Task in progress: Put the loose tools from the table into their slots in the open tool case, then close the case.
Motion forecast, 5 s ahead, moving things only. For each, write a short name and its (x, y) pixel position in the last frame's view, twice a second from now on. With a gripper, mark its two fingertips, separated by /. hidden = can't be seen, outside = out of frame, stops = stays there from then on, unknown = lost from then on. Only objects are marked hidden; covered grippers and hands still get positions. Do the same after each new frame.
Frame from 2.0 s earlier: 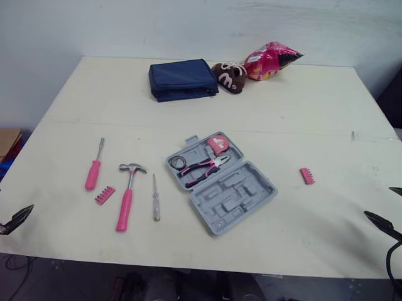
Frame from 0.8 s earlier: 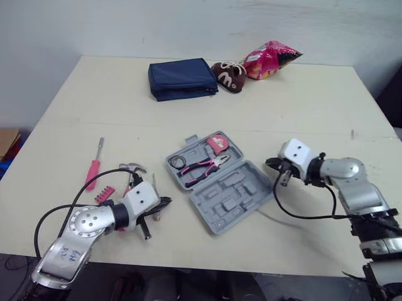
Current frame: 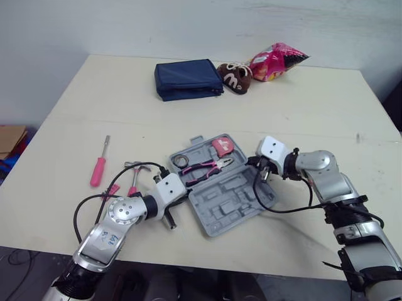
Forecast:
grey tool case: (223, 184) (227, 193) (223, 201) (224, 202) (222, 203) (222, 202) (221, 202) (222, 201) (224, 202) stops
thin clear tester screwdriver: hidden hidden (161, 198) (155, 198) (152, 199) (152, 199) (152, 199) (152, 199) (155, 198) (154, 195) (178, 194)
left gripper: (190, 190)/(191, 192) (193, 187)/(194, 189) (192, 184)/(192, 186) (149, 183)/(150, 187) (0, 196)/(13, 203) (42, 195)/(62, 204) (83, 194)/(111, 205) (120, 195)/(154, 207) (135, 201)/(169, 209) (147, 200)/(158, 203) (179, 192)/(181, 198)
right gripper: (246, 163)/(247, 161) (256, 184)/(257, 182) (258, 201)/(259, 199) (312, 203)/(315, 195) (379, 214)/(401, 204) (346, 210)/(363, 191) (312, 207)/(326, 177) (285, 206)/(294, 167) (279, 213)/(285, 173) (281, 220)/(286, 180) (290, 223)/(297, 184)

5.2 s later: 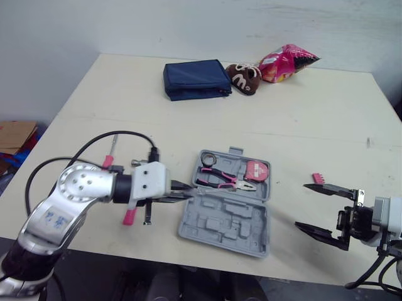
thin clear tester screwdriver: (190, 194) (221, 203) (221, 201) (220, 198) (221, 198) (220, 197) (220, 197) (218, 199) stops
left gripper: (195, 188)/(194, 196) (212, 199)/(211, 206) (213, 197)/(211, 203) (214, 195)/(212, 201) (225, 194)/(224, 196) (227, 191)/(227, 193) (226, 195)/(226, 197) (223, 196)/(223, 199) (141, 197)/(145, 200) (8, 199)/(17, 202) (45, 196)/(63, 201)
right gripper: (295, 223)/(303, 185) (290, 221)/(300, 184) (284, 216)/(296, 179) (278, 211)/(291, 173) (277, 209)/(290, 171) (281, 217)/(294, 181) (284, 221)/(298, 185) (286, 221)/(300, 186) (325, 226)/(339, 194) (388, 235)/(401, 207) (344, 231)/(354, 198)

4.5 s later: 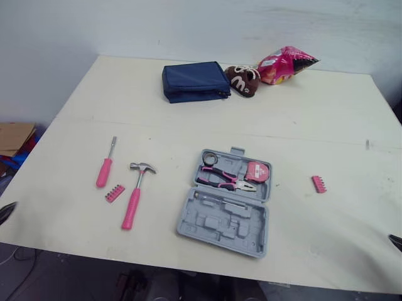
pink-handled hammer: (136, 195) (134, 195) (132, 196) (132, 195) (135, 196) (148, 187) (198, 197) (226, 207) (228, 208) (228, 212) (227, 213)
left gripper: (8, 199)/(17, 202) (45, 196)/(63, 201) (82, 192)/(110, 200) (111, 190)/(144, 198) (126, 195)/(149, 199) (143, 187)/(151, 192) (189, 193)/(191, 203) (218, 201)/(215, 212) (222, 203)/(219, 213) (225, 207)/(222, 217) (229, 204)/(227, 210)
right gripper: (388, 235)/(401, 207) (344, 231)/(354, 198) (300, 226)/(307, 188) (271, 222)/(276, 181) (266, 216)/(273, 177) (271, 213)/(280, 175) (285, 218)/(296, 179) (289, 222)/(302, 183) (286, 221)/(301, 182) (284, 219)/(300, 180) (284, 219)/(300, 180)

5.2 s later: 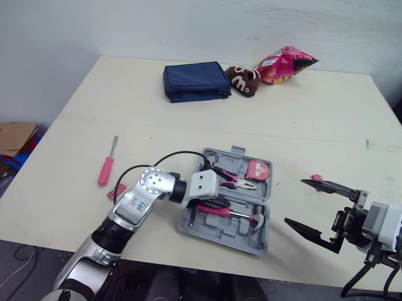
left gripper: (231, 203)/(230, 206) (231, 208)/(231, 211) (211, 200)/(211, 207) (191, 191)/(191, 204) (136, 190)/(138, 204) (29, 199)/(34, 211) (47, 184)/(64, 199) (81, 183)/(103, 199) (94, 192)/(112, 204) (103, 191)/(116, 199) (121, 191)/(127, 198)
right gripper: (284, 219)/(300, 181) (286, 221)/(302, 184) (299, 220)/(316, 183) (311, 219)/(330, 183) (335, 223)/(353, 189) (377, 234)/(391, 203) (350, 223)/(368, 192) (308, 215)/(327, 181) (287, 214)/(303, 177) (284, 210)/(301, 173) (282, 209)/(300, 171)

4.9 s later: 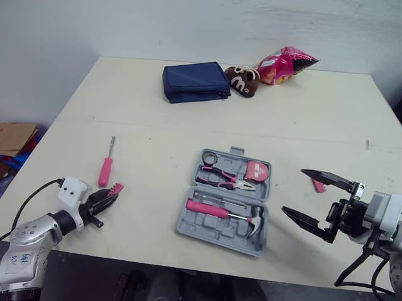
pink bit holder: (114, 192) (162, 203) (193, 214) (193, 216) (195, 215) (197, 214) (198, 214) (199, 214) (198, 215) (196, 215) (194, 215)
left gripper: (111, 190)/(118, 195) (161, 198)/(163, 209) (193, 210)/(190, 219) (194, 211)/(191, 221) (202, 214)/(199, 222) (207, 215)/(205, 223) (203, 213)/(201, 219) (200, 211)/(198, 215) (185, 203)/(187, 209) (154, 185)/(163, 198) (124, 167)/(140, 187)
right gripper: (281, 208)/(300, 170) (283, 213)/(297, 176) (283, 226)/(295, 187) (283, 228)/(296, 190) (282, 228)/(295, 189) (282, 227)/(295, 188) (282, 226)/(297, 188) (283, 226)/(298, 188) (293, 222)/(310, 189) (315, 216)/(339, 192) (337, 209)/(369, 196)

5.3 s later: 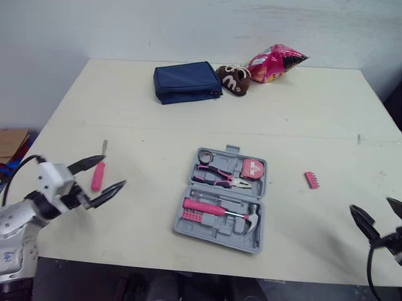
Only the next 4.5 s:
pink bit holder: (312, 180) (313, 180) (312, 179) (306, 182) (276, 196) (247, 211) (233, 220) (229, 224) (224, 222) (220, 219)
left gripper: (106, 156)/(126, 181) (176, 165)/(183, 203) (187, 174)/(192, 212) (187, 179)/(191, 219) (183, 182)/(185, 223) (180, 186)/(178, 227) (180, 189)/(176, 230) stops
right gripper: (351, 205)/(386, 198) (313, 190)/(343, 185) (301, 186)/(328, 183) (295, 186)/(315, 182) (271, 202)/(284, 195) (246, 218)/(252, 207) (234, 227)/(237, 215) (230, 230)/(233, 218) (225, 227)/(229, 217) (222, 225)/(226, 215)

